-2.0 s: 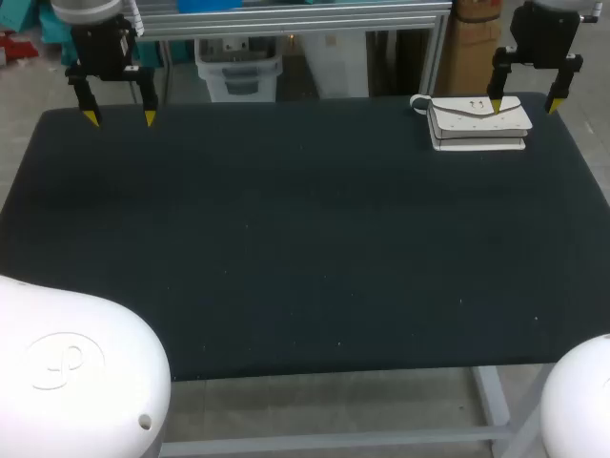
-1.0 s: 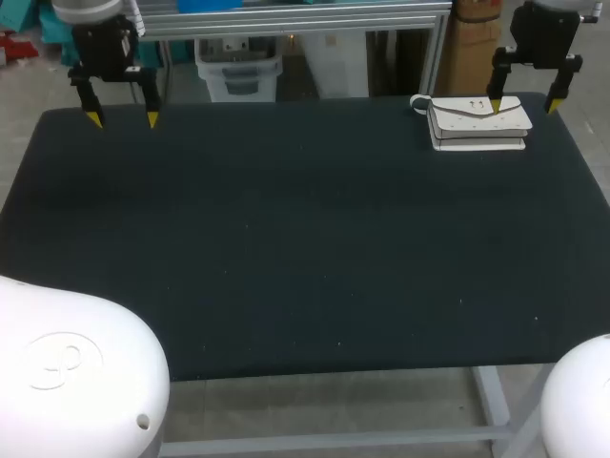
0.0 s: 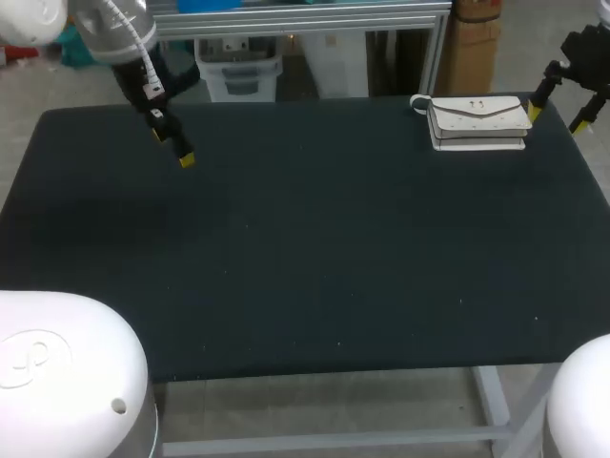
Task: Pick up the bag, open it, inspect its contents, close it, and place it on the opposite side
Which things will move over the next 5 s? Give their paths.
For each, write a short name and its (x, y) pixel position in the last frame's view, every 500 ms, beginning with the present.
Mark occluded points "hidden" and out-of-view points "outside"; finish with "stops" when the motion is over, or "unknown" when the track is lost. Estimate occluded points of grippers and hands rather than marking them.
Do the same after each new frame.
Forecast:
white handbag: (478, 123) (478, 123) (478, 123) (478, 123) (478, 123) (478, 123) (472, 124) (459, 136) (454, 144) (449, 152) (425, 169)
robot's left gripper: (175, 145) (176, 143) (193, 150) (200, 157) (199, 160) (198, 161) (199, 157) (193, 166) stops
robot's right gripper: (555, 123) (553, 120) (561, 123) (544, 118) (530, 110) (519, 114) (516, 116) (504, 126) (494, 138) (494, 138) (473, 148)

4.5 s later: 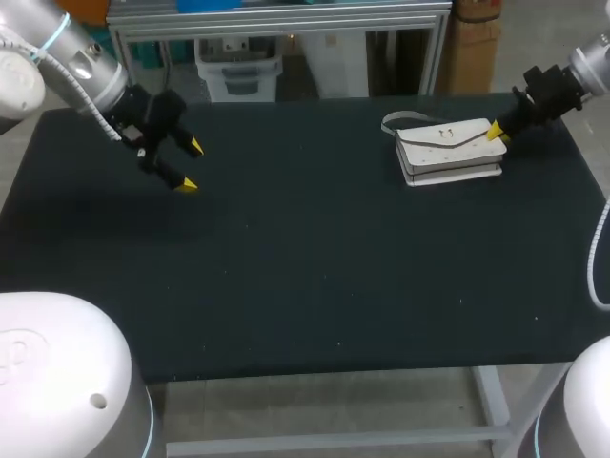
white handbag: (449, 152) (425, 169) (401, 185) (376, 202) (359, 204) (343, 206) (327, 209) (314, 212) (306, 215) stops
robot's right gripper: (494, 138) (473, 148) (452, 168) (424, 190) (406, 194) (388, 198) (377, 197) (359, 200) (353, 205) (367, 191) (382, 180)

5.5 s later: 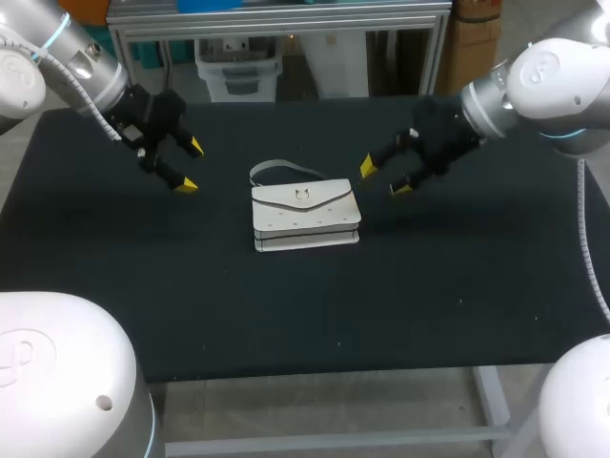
robot's left gripper: (193, 167) (214, 173) (228, 185) (232, 178) (241, 177) (240, 179) (251, 179) (256, 181) (259, 180) (259, 181) (264, 179)
robot's right gripper: (384, 179) (380, 181) (386, 187) (377, 180) (368, 192) (372, 195) (350, 211) (352, 213) (344, 208) (341, 207) (334, 217)

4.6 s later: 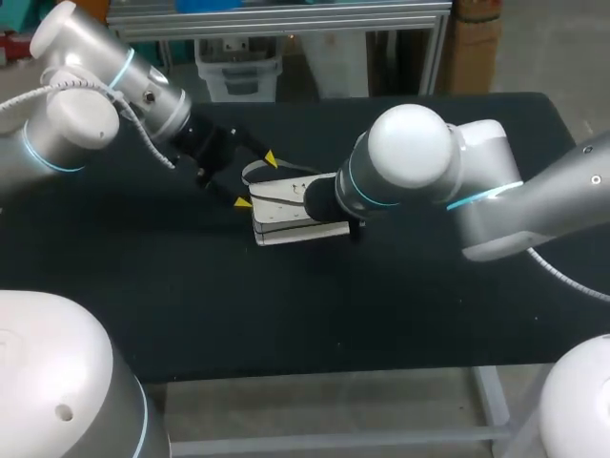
robot's left gripper: (259, 181) (265, 180) (269, 188) (274, 194) (273, 194) (283, 201) (281, 203) (282, 202) (281, 188) (267, 170) (274, 178)
robot's right gripper: (340, 208) (333, 219) stops

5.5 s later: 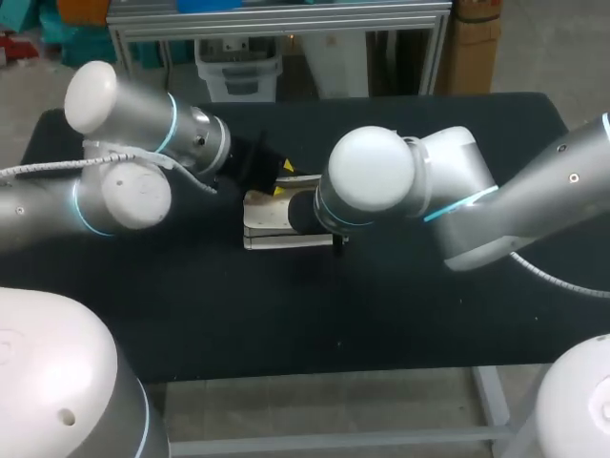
white handbag: (296, 212) (295, 209) (294, 206) (291, 201) (285, 193) (286, 193) (294, 186) (300, 190) (306, 193) stops
robot's left gripper: (283, 177) (279, 170) (278, 168) (278, 162) (273, 145) (272, 146) (274, 137) (291, 140) (290, 142) (286, 139) (285, 140)
robot's right gripper: (331, 220) (331, 220) (331, 220) (327, 211) (338, 193) (347, 183) (347, 182) (337, 177) (344, 170) (348, 164) (339, 160)

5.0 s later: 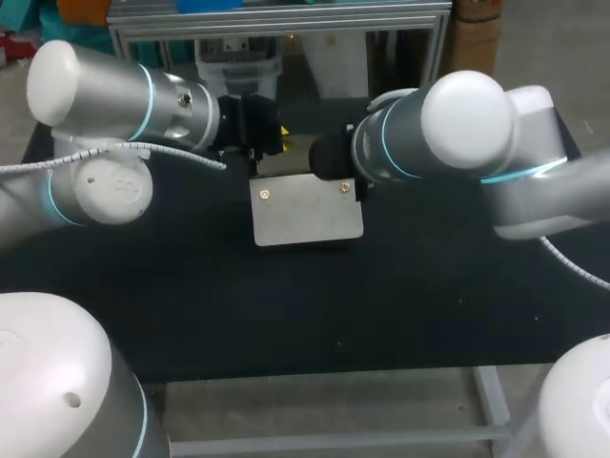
white handbag: (305, 196) (306, 197) (306, 199) (304, 201) (301, 203) stops
robot's right gripper: (339, 160) (327, 161) (323, 165) (323, 173) (320, 179) (320, 186) (323, 192) (320, 194) (318, 199) stops

